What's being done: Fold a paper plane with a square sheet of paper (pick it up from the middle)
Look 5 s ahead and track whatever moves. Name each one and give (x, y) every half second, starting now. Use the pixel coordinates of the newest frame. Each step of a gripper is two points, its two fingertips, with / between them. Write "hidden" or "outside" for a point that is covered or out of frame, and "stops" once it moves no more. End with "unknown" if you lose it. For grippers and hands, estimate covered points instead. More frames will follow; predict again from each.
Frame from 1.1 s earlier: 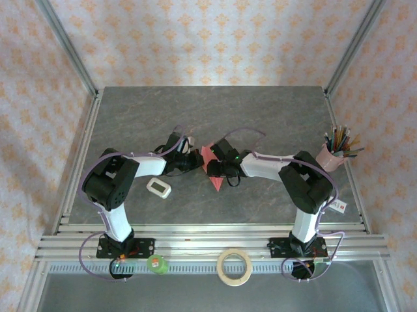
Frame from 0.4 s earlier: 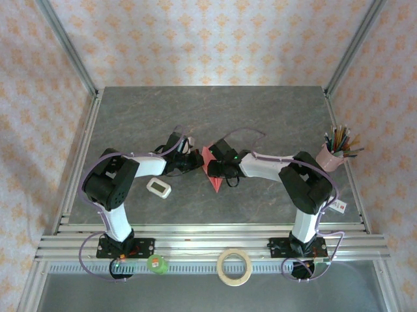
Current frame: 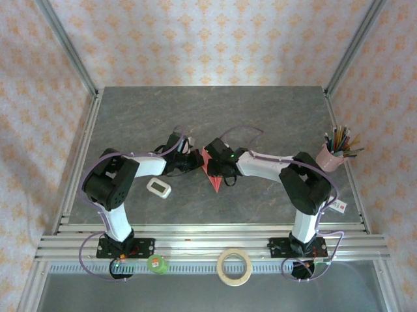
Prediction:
pink paper plane: (214, 166) (214, 167) (215, 167) (217, 153) (220, 139) (222, 125) (222, 123) (222, 122) stops
robot's left gripper: (204, 162)/(204, 162) (204, 162)/(204, 162) (200, 160)/(203, 158) (169, 145)/(179, 139) (159, 146)/(175, 138) (159, 150)/(176, 141) (159, 153)/(176, 143) (158, 152)/(176, 142) (154, 137)/(172, 127) (126, 128)/(145, 115) (110, 150)/(133, 139)
robot's right gripper: (212, 171)/(219, 171) (213, 173)/(218, 173) (216, 174)/(217, 174) (222, 148)/(223, 148) (223, 131)/(224, 131) (222, 133)/(226, 132) (221, 132)/(229, 132) (221, 130)/(229, 130) (222, 119)/(234, 119) (263, 118)/(286, 125) (287, 143)/(310, 151)

